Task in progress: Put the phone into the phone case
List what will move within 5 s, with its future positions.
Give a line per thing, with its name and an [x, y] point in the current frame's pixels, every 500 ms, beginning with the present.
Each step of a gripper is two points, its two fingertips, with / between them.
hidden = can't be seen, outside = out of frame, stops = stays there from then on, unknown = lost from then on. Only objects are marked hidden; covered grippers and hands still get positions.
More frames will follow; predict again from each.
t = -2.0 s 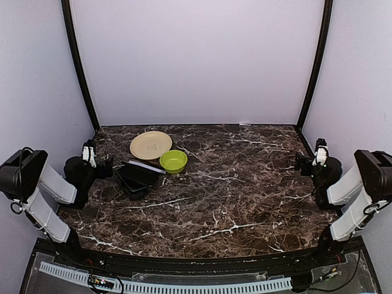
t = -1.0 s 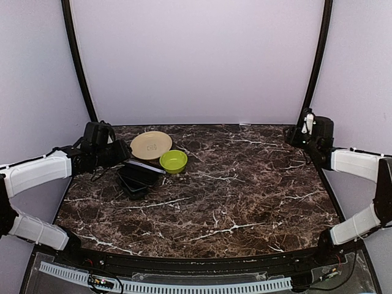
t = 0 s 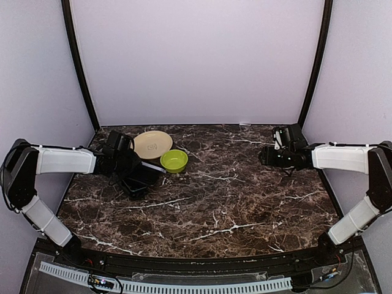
black phone case A: [140, 175] [140, 174] [134, 173] [139, 174] [203, 183] [213, 199] [215, 200] [246, 182] [266, 188] [269, 190] [269, 191]
black phone case B: [133, 179] [133, 179] [130, 178] [121, 177] hidden [118, 177] stops
black phone B: [132, 181] [132, 181] [130, 181] [124, 180] hidden [124, 180] stops
left gripper: [137, 169]/[140, 161] [136, 168]/[141, 160] [132, 167]/[137, 159] [142, 170]/[144, 165] [198, 191]/[197, 185] [204, 206]/[201, 200] [203, 207]/[200, 201] [220, 202]/[201, 180] [168, 183]/[174, 170] [138, 168]/[142, 158] [127, 158]/[131, 150]
right gripper: [260, 162]/[259, 154] [260, 162]/[259, 154] [260, 160]/[258, 152] [260, 153]/[258, 144] [256, 151]/[252, 143] [228, 185]/[225, 179] [225, 191]/[219, 186] [256, 177]/[253, 171] [274, 182]/[273, 177] [275, 181]/[274, 171] [275, 180]/[274, 169]

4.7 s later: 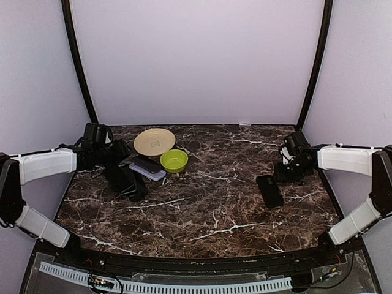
black phone A: [147, 164] [147, 164] [147, 164] [147, 164] [148, 164] [151, 163] [155, 163] [171, 170] [187, 176] [203, 173] [244, 179]
left gripper: [127, 158]/[130, 149] [127, 158]/[131, 150] [124, 157]/[131, 149] [119, 156]/[127, 147] [120, 156]/[127, 148] [130, 156]/[134, 150] [140, 157]/[143, 152] [157, 163]/[159, 159] [172, 168]/[174, 163] [177, 167]/[173, 152] [177, 176]/[181, 164]
right gripper: [276, 180]/[274, 170] [275, 179]/[274, 169] [274, 179]/[273, 168] [275, 178]/[274, 168] [277, 177]/[275, 166] [277, 176]/[275, 166] [271, 177]/[269, 167] [227, 181]/[228, 174] [190, 185]/[194, 180] [202, 178]/[205, 174] [243, 176]/[242, 171]

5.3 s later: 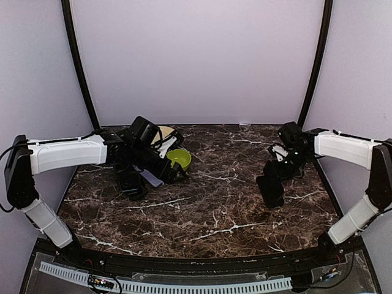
black phone case A: [269, 191] [269, 191] [268, 192] [268, 192] [268, 192] [267, 192] [264, 191] [267, 192] [262, 193] [253, 194] [237, 193]
black phone A: [273, 183] [271, 187] [265, 189] [267, 190] [268, 190] [267, 190] [264, 191] [267, 191] [262, 192] [253, 194] [237, 192]
left gripper: [176, 182]/[187, 175] [179, 181]/[190, 176] [179, 181]/[190, 176] [180, 182]/[190, 177] [181, 184]/[191, 178] [183, 183]/[193, 177] [183, 183]/[193, 178] [183, 183]/[192, 178] [183, 184]/[193, 178] [184, 184]/[194, 178] [191, 183]/[198, 176]
right gripper: [271, 176]/[268, 171] [271, 183]/[268, 178] [269, 185]/[265, 180] [270, 188]/[266, 183] [276, 191]/[272, 186] [273, 193]/[268, 188] [263, 193]/[256, 188] [268, 189]/[257, 183] [264, 190]/[254, 183] [257, 195]/[248, 185] [241, 198]/[235, 188]

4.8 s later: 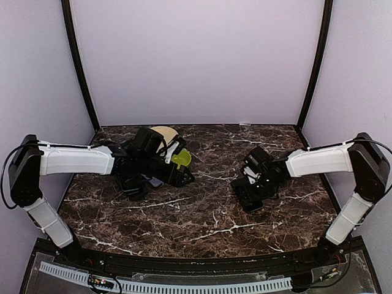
black phone case A: [247, 195] [215, 187] [207, 177] [205, 172] [203, 167] [203, 159] [209, 154] [211, 166] [220, 178] [233, 190] [246, 202]
black phone A: [247, 195] [215, 187] [207, 177] [205, 172] [203, 167] [203, 159] [209, 154] [211, 166] [220, 178] [233, 190] [246, 202]
left gripper: [185, 185]/[195, 178] [205, 178]/[205, 172] [205, 170]/[205, 165] [204, 170]/[204, 165] [202, 170]/[203, 165] [202, 172]/[203, 168] [206, 182]/[204, 172] [207, 189]/[200, 168] [204, 188]/[197, 165] [195, 181]/[193, 164] [185, 173]/[189, 163]
right gripper: [252, 198]/[244, 187] [220, 197]/[216, 190] [207, 192]/[205, 186] [208, 186]/[207, 181] [208, 181]/[208, 176] [210, 173]/[210, 169] [214, 163]/[213, 159] [214, 163]/[213, 159] [222, 170]/[221, 165] [240, 185]/[237, 180] [257, 199]/[253, 194]

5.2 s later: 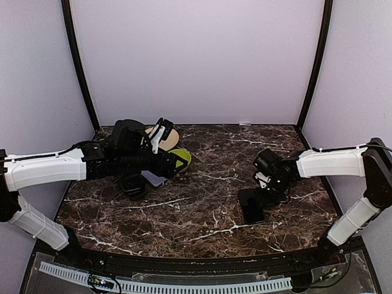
black phone case B: [129, 175] [129, 175] [129, 175] [129, 175] [129, 175] [129, 174] [131, 161] [151, 140] [163, 132] [188, 144] [191, 174]
left gripper: [181, 170]/[187, 162] [181, 171]/[187, 164] [171, 168]/[177, 161] [148, 165]/[154, 159] [124, 165]/[131, 160] [115, 167]/[121, 163] [118, 156]/[120, 152] [136, 133]/[136, 127] [147, 127]/[144, 120] [170, 155]/[155, 139] [183, 181]/[180, 166]
right gripper: [263, 205]/[258, 199] [259, 209]/[254, 204] [256, 193]/[249, 191] [257, 185]/[249, 184] [258, 176]/[250, 177] [258, 174]/[250, 174] [259, 173]/[251, 175] [199, 152]/[194, 148] [171, 154]/[169, 149] [204, 156]/[204, 151] [214, 180]/[213, 173]

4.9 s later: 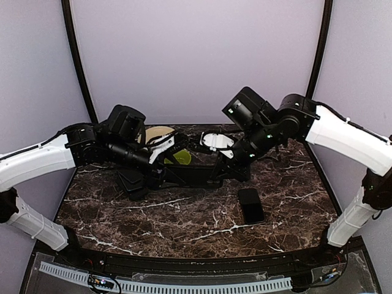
black phone case B: [192, 176] [185, 156] [194, 136] [198, 144] [211, 202] [215, 218] stops
black phone B: [129, 171] [129, 171] [129, 171] [129, 171] [129, 171] [129, 171] [129, 171] [130, 171] [132, 166] [146, 154] [163, 159]
left gripper: [185, 183]/[180, 167] [172, 166]/[177, 158] [181, 152]/[184, 145] [182, 158]/[169, 144] [135, 153]/[135, 144] [113, 158]/[117, 152] [115, 163]/[120, 156] [117, 166]/[121, 160] [120, 159]/[123, 154] [135, 141]/[137, 136] [152, 143]/[154, 136]
right gripper: [214, 181]/[211, 177] [220, 171]/[228, 147] [205, 145]/[203, 140] [206, 145]/[206, 140] [219, 197]/[217, 193] [224, 209]/[220, 205] [228, 201]/[222, 200] [230, 197]/[222, 197] [229, 191]/[220, 190] [202, 186]/[189, 174] [168, 179]/[159, 163]

